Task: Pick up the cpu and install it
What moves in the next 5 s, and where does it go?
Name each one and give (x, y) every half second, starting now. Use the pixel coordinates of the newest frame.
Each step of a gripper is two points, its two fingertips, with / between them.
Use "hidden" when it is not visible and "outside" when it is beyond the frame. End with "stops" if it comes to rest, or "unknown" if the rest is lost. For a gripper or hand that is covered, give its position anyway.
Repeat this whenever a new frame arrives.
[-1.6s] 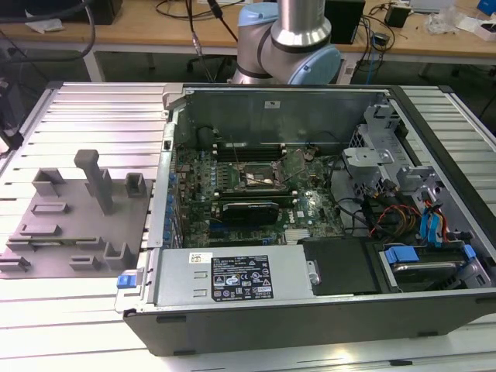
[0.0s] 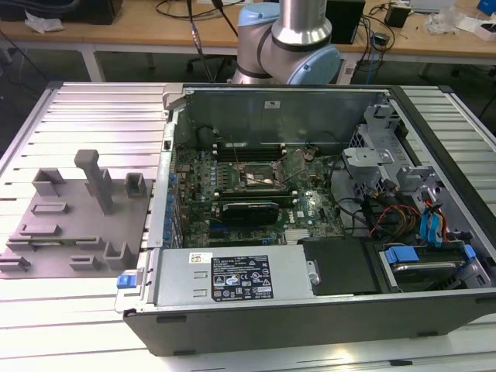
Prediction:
square silver CPU: hidden hidden hidden hidden hidden (0, 97) (1, 97) (10, 98) (21, 98) (34, 98) (48, 98)
gripper: outside outside outside outside (2, 100)/outside (13, 100)/outside (24, 100)/outside (37, 100)/(0, 100) (48, 101)/(12, 100) (61, 101)/(24, 100) (71, 101)/(35, 100)

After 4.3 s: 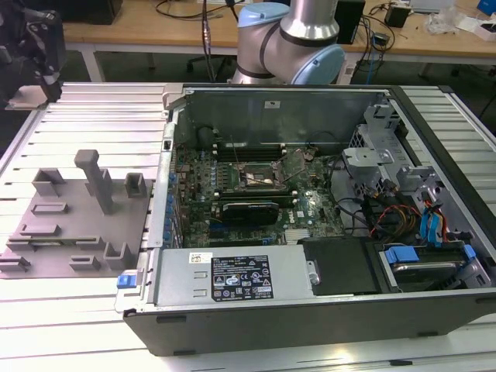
square silver CPU: (28, 98) (42, 98) (56, 98) (67, 98) (85, 98) (104, 98) (122, 97) (141, 97) (160, 97) (182, 97) (200, 97)
gripper: (55, 101)/(19, 100) (67, 101)/(31, 100) (81, 101)/(45, 101) (94, 101)/(58, 101) (108, 101)/(72, 101) (127, 101)/(91, 101) (143, 101)/(108, 101) (163, 101)/(129, 101) (180, 101)/(146, 101) (200, 101)/(166, 101) (217, 101)/(183, 101)

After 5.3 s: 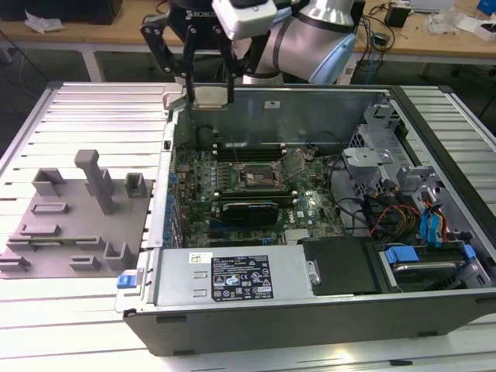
square silver CPU: (211, 98) (219, 99) (221, 102) (225, 108) (230, 113) (234, 118) (235, 124) (239, 129) (242, 133) (247, 137) (253, 140)
gripper: (229, 101)/(196, 101) (236, 101)/(202, 101) (237, 105)/(204, 105) (240, 111)/(208, 111) (247, 116)/(216, 116) (250, 121)/(219, 121) (250, 127)/(220, 127) (253, 132)/(223, 132) (257, 136)/(228, 136) (259, 140)/(230, 140) (267, 143)/(239, 143)

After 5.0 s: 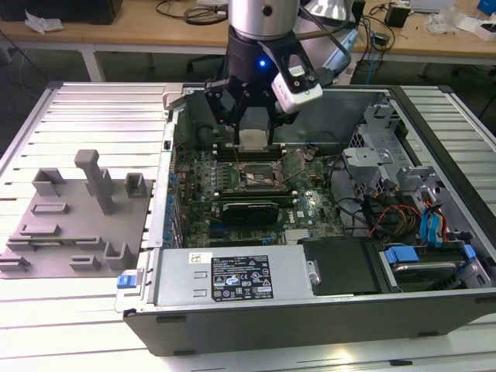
square silver CPU: (253, 140) (260, 141) (265, 142) (265, 143) (265, 144) stops
gripper: (267, 143)/(239, 143) (275, 143)/(247, 143) (278, 143)/(251, 143) (277, 144)/(251, 144) (276, 147)/(251, 147) stops

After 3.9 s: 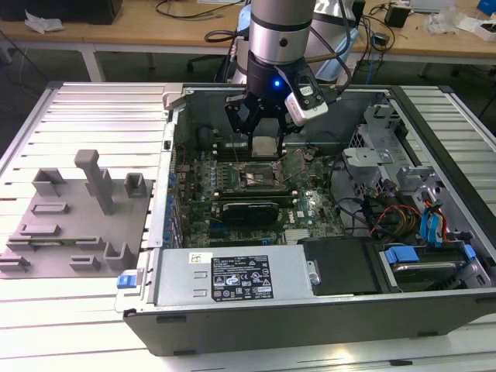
gripper: (276, 149)/(251, 149) (276, 149)/(251, 148) (277, 151)/(252, 147) (277, 152)/(253, 146) (277, 154)/(254, 146) (277, 156)/(255, 146) (277, 157)/(256, 146) (276, 158)/(257, 145) (275, 159)/(259, 145) stops

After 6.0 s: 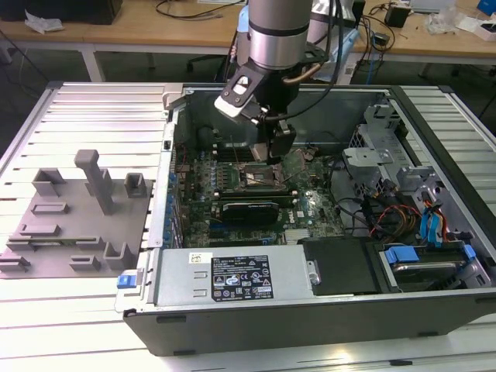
square silver CPU: (264, 152) (264, 153) (264, 154) (263, 156) (261, 158) (261, 162) (260, 165) (260, 167) stops
gripper: (271, 164)/(264, 147) (270, 165)/(265, 147) (268, 166)/(265, 148) (267, 167)/(264, 149) (265, 169)/(262, 152) (264, 173)/(261, 156) (263, 176)/(260, 159) (262, 179)/(259, 162) (261, 181)/(258, 164) stops

